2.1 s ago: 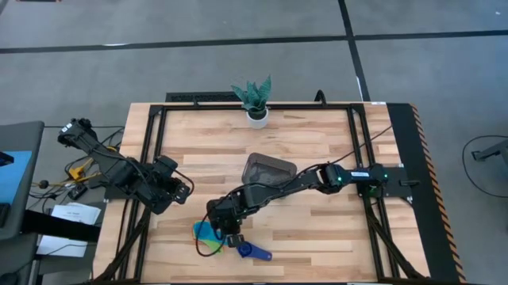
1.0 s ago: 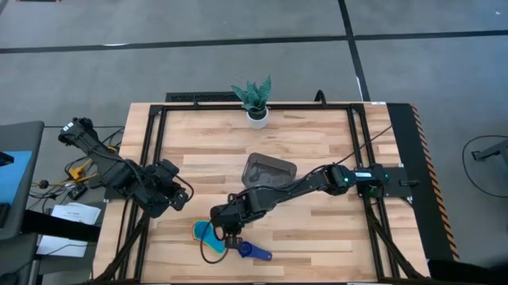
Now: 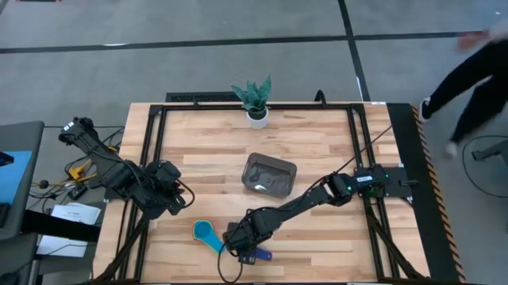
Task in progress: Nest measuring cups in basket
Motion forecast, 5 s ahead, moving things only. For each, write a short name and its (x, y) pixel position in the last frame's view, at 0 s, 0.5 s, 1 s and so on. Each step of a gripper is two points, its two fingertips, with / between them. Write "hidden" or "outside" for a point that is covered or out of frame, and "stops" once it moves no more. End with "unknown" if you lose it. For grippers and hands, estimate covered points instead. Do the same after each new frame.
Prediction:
dark blue measuring cup: (252, 251) (252, 249) (251, 249) (221, 239) (204, 232) (204, 232) (207, 235) (208, 233) (208, 232) (208, 226) (208, 226)
robot's left gripper: (182, 187)/(185, 191) (181, 186)/(184, 191) (180, 186)/(183, 191) (177, 178)/(180, 182) stops
robot's right gripper: (245, 246)/(247, 236) (244, 242)/(245, 238) (246, 239)/(246, 239) (215, 228)/(215, 228) (205, 218)/(205, 218) (202, 220)/(203, 220) (206, 223)/(207, 221) (206, 222)/(207, 220) (205, 222)/(207, 220) (204, 224)/(208, 218) (205, 222)/(209, 214)

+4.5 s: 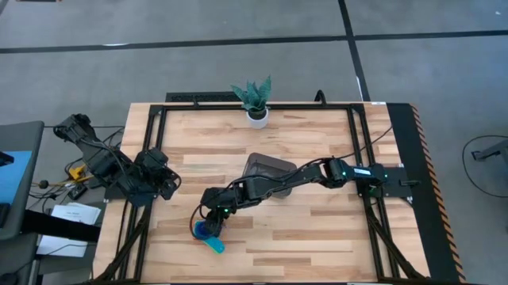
dark blue measuring cup: (208, 226) (208, 226) (208, 225) (208, 225) (208, 225) (208, 225) (208, 225) (208, 226) (210, 233) (206, 237) (206, 237)
robot's left gripper: (175, 174)/(178, 178) (177, 176)/(181, 179) (186, 182)/(190, 187) (203, 180)/(206, 184) (216, 183)/(219, 187) (218, 182)/(221, 186) (214, 199)/(217, 203) (218, 210)/(221, 214) (218, 223)/(220, 227) (215, 229)/(216, 234) (210, 217)/(212, 222)
robot's right gripper: (204, 224)/(208, 218) (205, 222)/(209, 214) (229, 187)/(234, 179) (271, 180)/(274, 176) (295, 180)/(297, 178) (305, 169)/(306, 168) (307, 170)/(308, 169) (306, 169)/(307, 168) (306, 170)/(307, 169) (306, 170)/(306, 170) (301, 174)/(303, 172)

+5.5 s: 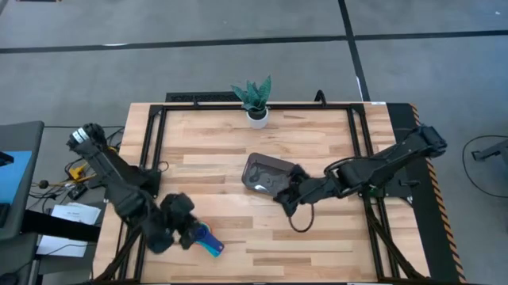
dark blue measuring cup: (206, 237) (206, 237) (206, 237) (206, 237) (206, 237) (208, 235) (213, 232) (219, 228) (228, 226) (237, 225) (237, 225)
turquoise measuring cup: (204, 238) (204, 238) (204, 238) (204, 238) (205, 238) (206, 236) (210, 233) (217, 229) (227, 226) (236, 224) (235, 224)
green measuring cup: (204, 237) (204, 237) (204, 237) (204, 237) (205, 237) (206, 236) (210, 232) (217, 228) (227, 225) (236, 223) (235, 223)
orange measuring cup: (203, 237) (203, 237) (203, 237) (203, 236) (204, 236) (206, 234) (211, 231) (218, 227) (228, 224) (237, 222) (237, 222)
robot's left gripper: (199, 219)/(201, 224) (178, 248)/(180, 253) (177, 254)/(180, 260) (186, 255)/(188, 260) (192, 259)/(195, 264) (190, 240)/(194, 245) (197, 230)/(200, 235) (204, 222)/(207, 228) (217, 218)/(219, 224) (226, 213)/(228, 219) (218, 216)/(221, 222)
robot's right gripper: (274, 199)/(279, 194) (249, 232)/(254, 225) (248, 237)/(252, 232) (254, 230)/(255, 229) (253, 225)/(254, 224) (251, 223)/(252, 222) (252, 225)/(252, 224) (256, 223)/(257, 223) (258, 224)/(259, 223) (268, 206)/(269, 205) (259, 233)/(259, 231)

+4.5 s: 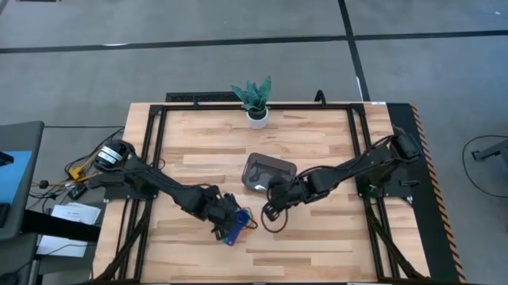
robot's left gripper: (226, 213)/(228, 219) (218, 216)/(221, 222) (220, 221)/(222, 226) (222, 222)/(225, 227) (220, 224)/(222, 229) (214, 216)/(217, 225) (216, 221)/(217, 232) (216, 222)/(214, 232) (229, 227)/(228, 237) (233, 229)/(232, 235) (233, 229)/(232, 234)
robot's right gripper: (268, 206)/(269, 205) (259, 233)/(259, 231) (244, 241)/(245, 240) (236, 235)/(236, 234) (236, 238)/(237, 236) (249, 239)/(252, 235) (253, 243)/(259, 239) (251, 233)/(257, 232) (252, 233)/(258, 233) (257, 235)/(262, 234) (257, 234)/(262, 233)

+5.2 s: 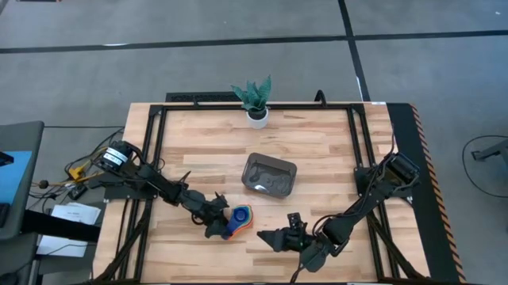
dark blue measuring cup: (237, 221) (237, 221) (238, 220) (241, 218) (250, 204) (263, 183) (268, 172) (269, 170) (268, 175) (272, 176) (273, 176)
turquoise measuring cup: (237, 221) (237, 221) (238, 220) (241, 218) (250, 205) (262, 184) (267, 173) (268, 171) (268, 176) (273, 177) (274, 177)
green measuring cup: (238, 221) (238, 221) (239, 220) (241, 218) (250, 205) (262, 184) (267, 174) (268, 173) (269, 177) (274, 178) (275, 177)
orange measuring cup: (239, 221) (239, 221) (239, 219) (241, 217) (250, 205) (263, 185) (268, 176) (268, 174) (269, 177) (274, 179) (276, 178)
robot's left gripper: (233, 228)/(233, 234) (235, 230)/(235, 237) (235, 231)/(235, 234) (236, 231)/(236, 233) (245, 219)/(245, 220) (265, 201)/(266, 203) (268, 183)/(269, 184) (274, 184)/(275, 184) (276, 193)/(276, 194) (281, 191)/(282, 191) (281, 187)/(282, 186)
robot's right gripper: (257, 233)/(262, 233) (257, 233)/(262, 232) (257, 233)/(262, 232) (257, 233)/(262, 233) (262, 228)/(266, 228) (278, 213)/(283, 211) (284, 210)/(290, 207) (294, 209)/(300, 204) (302, 210)/(307, 205) (308, 216)/(313, 210) (308, 214)/(313, 209)

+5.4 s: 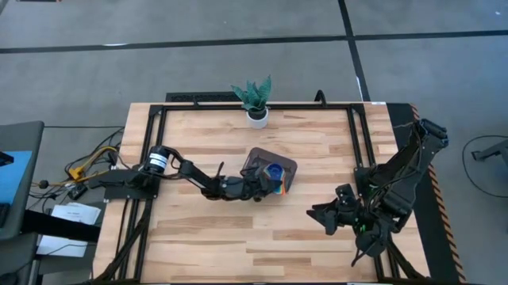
dark blue measuring cup: (273, 176) (269, 185) (270, 181) (272, 184) (271, 187) (267, 186) stops
turquoise measuring cup: (275, 176) (272, 184) (275, 180) (277, 184) (277, 189) (275, 189) (275, 190) (275, 190) (274, 190) (271, 189) (269, 189)
green measuring cup: (275, 177) (273, 184) (275, 180) (278, 184) (278, 189) (276, 189) (276, 190) (276, 190) (276, 190) (273, 190) (269, 189)
orange measuring cup: (276, 177) (275, 184) (276, 180) (278, 184) (278, 189) (278, 189) (278, 190) (278, 190) (277, 190) (274, 190) (271, 189)
robot's left gripper: (280, 185)/(282, 183) (280, 196)/(283, 192) (284, 192)/(286, 187) (284, 200)/(286, 193) (280, 210)/(284, 205) (275, 220)/(280, 217) (262, 213)/(268, 212) (245, 205)/(250, 208) (230, 198)/(236, 204) (234, 192)/(240, 197) (235, 188)/(240, 193)
robot's right gripper: (307, 212)/(313, 207) (307, 212)/(313, 207) (306, 209)/(313, 205) (306, 208)/(312, 204) (306, 207)/(313, 202) (306, 207)/(313, 202) (301, 209)/(310, 206) (290, 216)/(299, 215) (288, 208)/(289, 208) (277, 203)/(278, 203) (279, 206)/(280, 206)

